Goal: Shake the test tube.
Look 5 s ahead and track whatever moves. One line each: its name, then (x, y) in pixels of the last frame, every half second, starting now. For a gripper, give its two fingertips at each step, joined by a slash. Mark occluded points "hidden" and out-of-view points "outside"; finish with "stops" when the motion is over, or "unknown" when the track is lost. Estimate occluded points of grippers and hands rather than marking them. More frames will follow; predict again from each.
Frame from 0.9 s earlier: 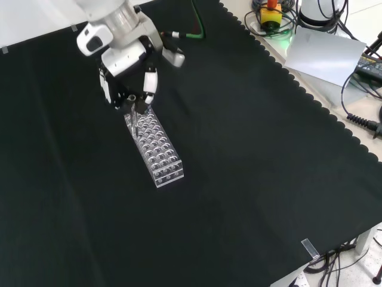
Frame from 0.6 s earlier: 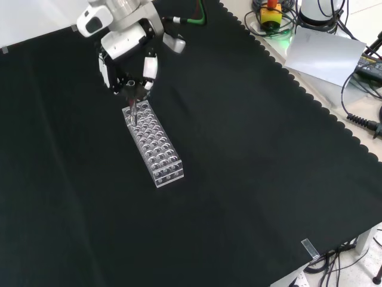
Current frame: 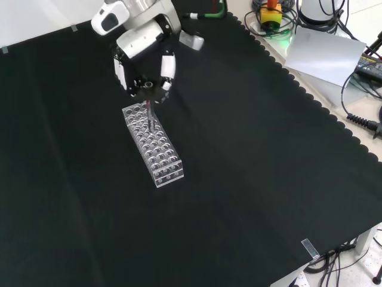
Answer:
clear glass test tube: (150, 109) (153, 104) (135, 69) (126, 59) (125, 65) (139, 92) (141, 96) (127, 68) (116, 40) (118, 57) (137, 90)
robot gripper: (144, 99)/(155, 96) (146, 93)/(157, 90) (128, 58)/(140, 56) (120, 48)/(131, 46) (119, 54)/(130, 51) (133, 81)/(145, 79) (135, 85)/(146, 83) (121, 58)/(132, 55) (109, 30)/(121, 28) (112, 47)/(123, 44) (131, 78)/(142, 76)

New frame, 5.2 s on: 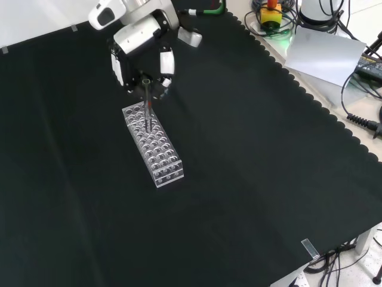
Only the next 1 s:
clear glass test tube: (147, 107) (149, 106) (128, 78)
robot gripper: (141, 95)/(152, 93) (143, 94)/(154, 92) (122, 68)/(134, 65)

